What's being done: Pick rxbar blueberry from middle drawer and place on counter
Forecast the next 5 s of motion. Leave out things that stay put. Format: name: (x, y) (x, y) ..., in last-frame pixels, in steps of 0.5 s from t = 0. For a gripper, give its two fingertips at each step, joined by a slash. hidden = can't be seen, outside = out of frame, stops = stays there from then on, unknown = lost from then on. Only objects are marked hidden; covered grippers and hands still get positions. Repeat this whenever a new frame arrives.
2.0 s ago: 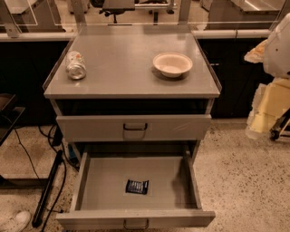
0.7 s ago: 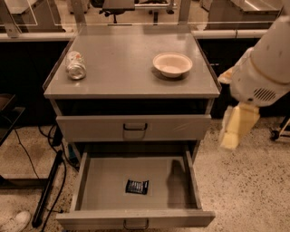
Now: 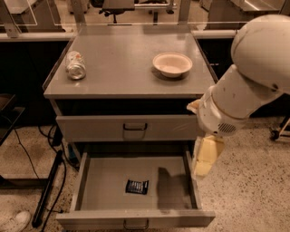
robot gripper with yellow fingers: (198, 176)/(188, 107) (192, 184)/(184, 114) (174, 196)/(166, 131) (168, 199)/(162, 135) (160, 199)/(155, 142) (158, 200)/(153, 144) (155, 198)/(150, 147) (156, 199)/(151, 149) (157, 201)/(154, 154) (155, 203)/(155, 157) (150, 202)/(151, 158)

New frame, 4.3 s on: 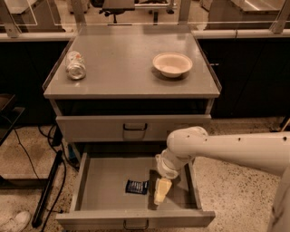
robot gripper with yellow fingers: (157, 203)/(157, 157) (152, 202)/(153, 158) (146, 201)/(149, 158) (140, 200)/(143, 158) (137, 199)/(140, 158) (134, 199)/(139, 158) (135, 201)/(140, 160) (137, 204)/(143, 163) (137, 203)/(143, 164) (136, 205)/(143, 166) (135, 206)/(143, 168)

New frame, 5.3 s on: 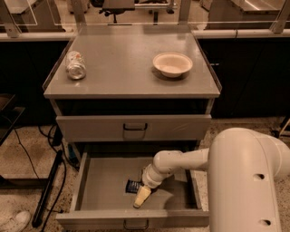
dark blue rxbar packet: (137, 187) (137, 187) (137, 186) (136, 184) (137, 184) (133, 175) (132, 170) (133, 169) (133, 168) (132, 165) (128, 159)
robot gripper with yellow fingers: (136, 207)/(144, 169) (137, 197)/(142, 173) (137, 193)/(141, 176) (136, 191)/(140, 177) (136, 190)/(140, 178) (133, 181)/(136, 169) (131, 176)/(134, 163) (133, 175)/(135, 162) (133, 174)/(137, 160) (131, 172)/(135, 157) (128, 166)/(131, 150)

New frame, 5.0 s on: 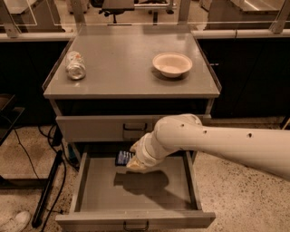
dark blue rxbar packet: (128, 159) (128, 158) (129, 153) (130, 140) (132, 129) (133, 123) (134, 111) (134, 101) (130, 90) (128, 79) (128, 76)
robot gripper with yellow fingers: (128, 166)/(131, 150) (128, 165)/(130, 149) (128, 160)/(131, 144) (129, 147)/(132, 131) (131, 137)/(134, 120) (133, 130)/(136, 113) (133, 119)/(136, 101) (133, 108)/(136, 91) (130, 97)/(133, 80) (128, 84)/(130, 68) (129, 82)/(130, 67)

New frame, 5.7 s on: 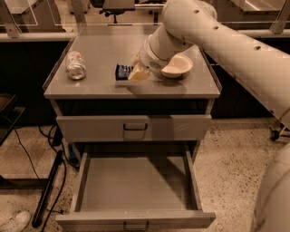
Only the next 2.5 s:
dark blue rxbar packet: (129, 73) (127, 76) (126, 78) (125, 80) stops
robot gripper with yellow fingers: (130, 79)/(131, 65) (128, 81)/(130, 67) (127, 84)/(129, 70) (126, 85)/(128, 72) stops

